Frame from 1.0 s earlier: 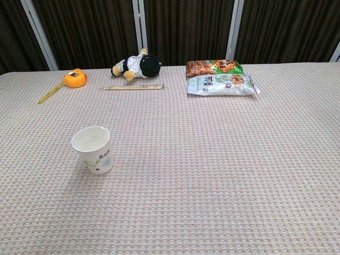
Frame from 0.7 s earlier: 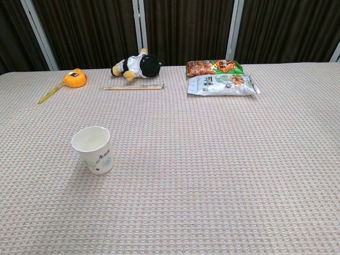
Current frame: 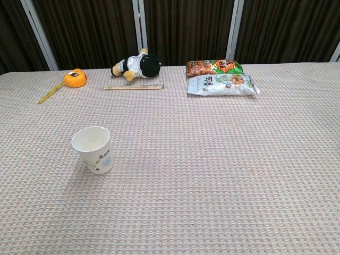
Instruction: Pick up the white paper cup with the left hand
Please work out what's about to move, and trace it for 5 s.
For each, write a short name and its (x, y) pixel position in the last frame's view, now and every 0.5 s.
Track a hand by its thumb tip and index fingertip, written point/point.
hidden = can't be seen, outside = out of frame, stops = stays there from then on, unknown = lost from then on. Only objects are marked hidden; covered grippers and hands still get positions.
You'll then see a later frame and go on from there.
white paper cup: (95, 150) (95, 150) (95, 150) (97, 149) (104, 146) (104, 147) (76, 151) (71, 152) (75, 151) (88, 148) (116, 142)
robot hand: outside outside (53, 153)/(78, 98) (83, 155)/(99, 118) (97, 152)/(104, 126) (96, 154)/(102, 126) (66, 164)/(82, 118) (68, 163)/(87, 126) (79, 166)/(92, 137) (97, 161)/(102, 138) (127, 150)/(126, 124)

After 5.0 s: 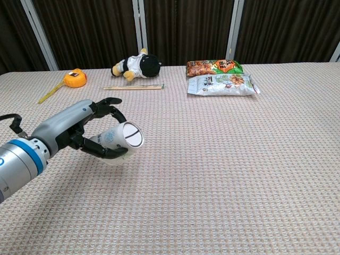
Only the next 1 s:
white paper cup: (116, 142) (104, 157) (96, 154)
robot hand: (127, 150)/(126, 124) (107, 160)/(106, 134) (78, 165)/(83, 112)

